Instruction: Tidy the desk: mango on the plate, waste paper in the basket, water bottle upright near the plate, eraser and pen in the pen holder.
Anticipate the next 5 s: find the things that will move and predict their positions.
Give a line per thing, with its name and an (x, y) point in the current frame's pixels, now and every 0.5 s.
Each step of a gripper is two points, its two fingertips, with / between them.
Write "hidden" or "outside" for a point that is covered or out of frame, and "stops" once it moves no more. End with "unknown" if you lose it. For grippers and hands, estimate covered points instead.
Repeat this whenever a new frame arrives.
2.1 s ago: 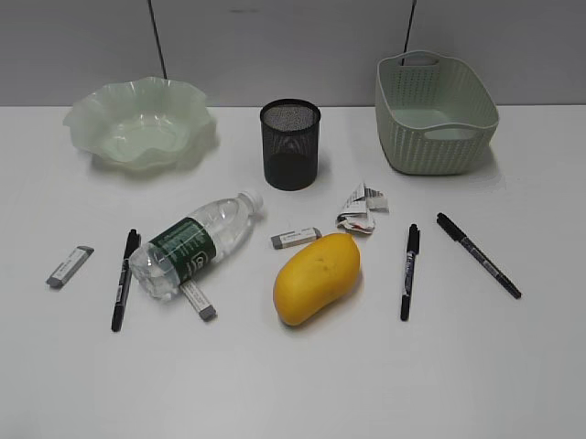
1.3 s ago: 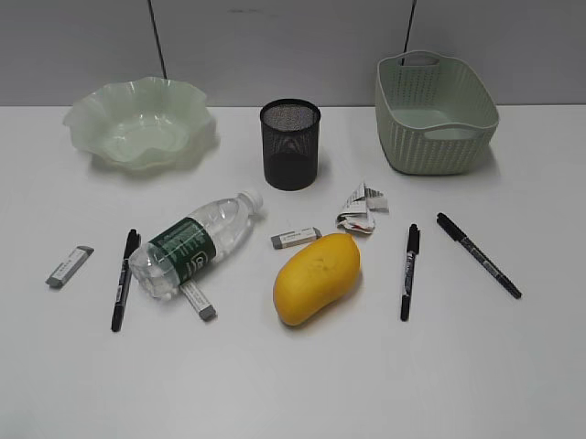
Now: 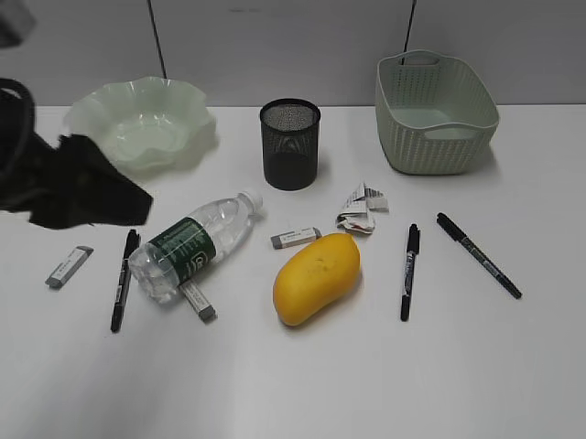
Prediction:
yellow mango: (317, 278) (317, 278) (317, 278) (317, 278) (316, 278) (315, 278) (278, 187) (226, 92) (111, 56) (138, 102) (144, 109)
robot's left gripper: (92, 202)/(142, 211) (209, 242)/(256, 261) (264, 260)/(308, 294) (277, 263)/(324, 301) (277, 271)/(321, 309) (288, 274)/(323, 305) (280, 244)/(319, 275) (186, 96)/(232, 110) (87, 74)/(131, 74) (122, 118)/(159, 118) (126, 123)/(163, 124)

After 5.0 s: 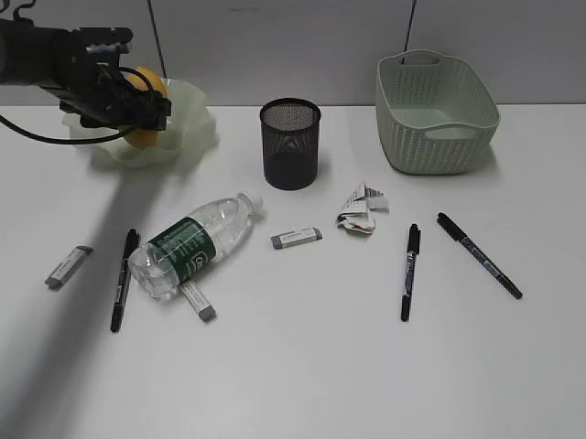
yellow mango: (144, 108) (148, 118) (152, 127) stops
robot's left gripper: (126, 123)/(163, 124) (124, 124)/(164, 125) (89, 99)/(132, 102) (25, 107)/(76, 112) outside/(4, 145) outside outside stops
robot's right gripper: outside outside outside outside outside outside outside outside outside (530, 200)/(584, 195) (389, 168)/(439, 168)

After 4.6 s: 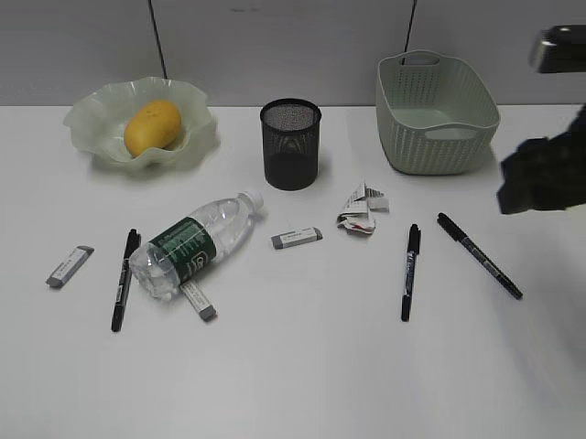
crumpled waste paper: (362, 209) (362, 209) (362, 210) (363, 212) (368, 172) (419, 92) (439, 80) (425, 113) (416, 133) stops
robot's right gripper: (507, 201)/(561, 195) (381, 165)/(430, 165) (343, 185)/(387, 187) (344, 209)/(378, 210) (353, 189)/(374, 188) (397, 73)/(420, 73) (450, 51)/(471, 52) (427, 74)/(473, 74) (473, 25)/(523, 20) outside outside

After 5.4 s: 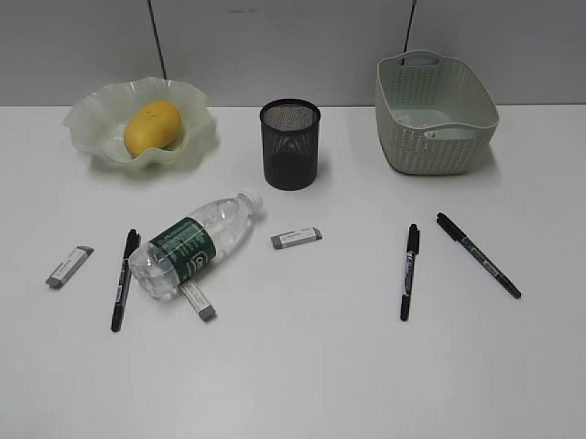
robot's left gripper: outside outside outside outside (87, 122)/(128, 136) (174, 166)/(210, 186) (183, 196)/(221, 223) (181, 221)/(218, 248) (181, 237)/(215, 263) (187, 220)/(220, 245) (188, 224)/(218, 245)

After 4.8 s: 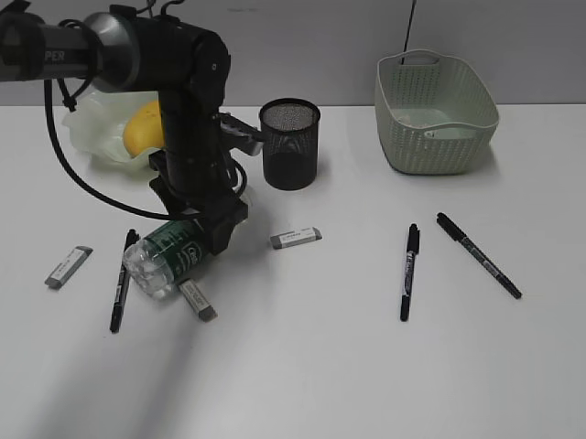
clear water bottle with green label: (188, 241) (188, 239) (189, 192) (140, 157) (58, 129) (7, 109) (31, 124) (54, 141) (64, 149) stops
robot's left gripper: (187, 223)/(219, 246) (189, 225)/(216, 245) (192, 202)/(220, 221) (152, 99)/(189, 111) (3, 64)/(49, 66) outside/(23, 87) (11, 120)/(53, 113) (38, 140)/(77, 135) (53, 146)/(92, 144) (50, 160)/(99, 158) (21, 179)/(76, 178)

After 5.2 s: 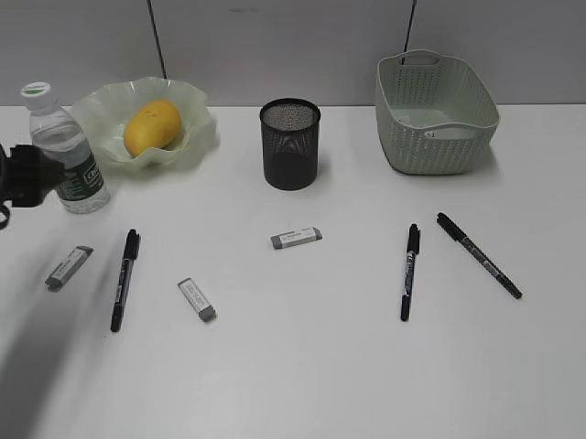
robot's left gripper: (1, 175)/(58, 173) outside outside outside stops
robot's right gripper: outside outside outside outside outside outside (546, 200)/outside (465, 201)/(505, 185) (443, 224)/(470, 213) (438, 240)/(461, 230) (443, 234)/(452, 230)

